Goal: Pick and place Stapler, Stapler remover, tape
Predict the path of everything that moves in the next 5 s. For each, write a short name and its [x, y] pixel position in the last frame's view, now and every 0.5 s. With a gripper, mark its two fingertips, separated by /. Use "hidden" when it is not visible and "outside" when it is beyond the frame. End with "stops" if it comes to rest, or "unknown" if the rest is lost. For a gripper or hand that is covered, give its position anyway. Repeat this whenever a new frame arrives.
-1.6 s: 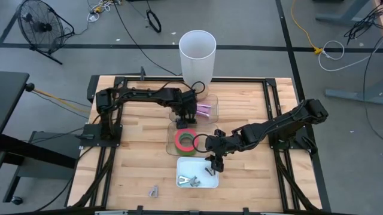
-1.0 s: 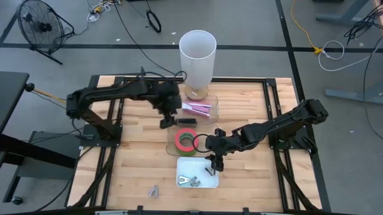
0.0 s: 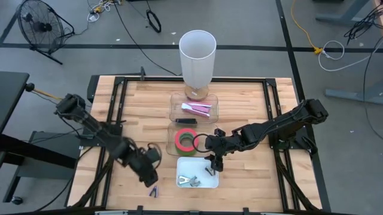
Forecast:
robot's left gripper: [153, 166]/[158, 176] [149, 184]/[156, 191] [149, 192]/[157, 198] [151, 193]/[153, 195] [152, 195]/[155, 197] [170, 188]/[172, 191] [191, 167]/[192, 171] [195, 168]/[196, 171] [194, 165]/[197, 174] [196, 163]/[195, 173] [200, 156]/[201, 166]
robot's right gripper: [205, 158]/[207, 149] [205, 158]/[206, 149] [206, 161]/[207, 152] [207, 164]/[208, 154] [207, 164]/[208, 154] [209, 163]/[210, 154] [209, 163]/[211, 153] [208, 163]/[210, 154] [208, 163]/[210, 154] [203, 163]/[204, 154] [192, 159]/[192, 149]

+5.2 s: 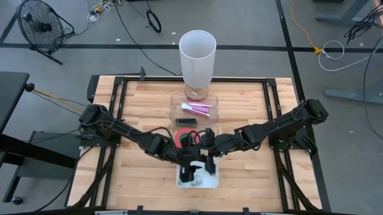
robot's left gripper: [201, 156]/[202, 166] [199, 151]/[199, 162] [178, 133]/[178, 143] [162, 122]/[162, 130] [153, 116]/[154, 123] [149, 117]/[149, 124] [149, 118]/[149, 125] [149, 121]/[149, 128] [149, 121]/[149, 128] [150, 121]/[149, 129] [150, 129]/[148, 138]
robot's right gripper: [191, 159]/[192, 149] [200, 150]/[201, 141] [227, 137]/[226, 129] [236, 129]/[236, 122] [241, 127]/[240, 120] [244, 123]/[242, 117] [244, 124]/[242, 118] [243, 124]/[242, 118] [240, 129]/[240, 120] stops

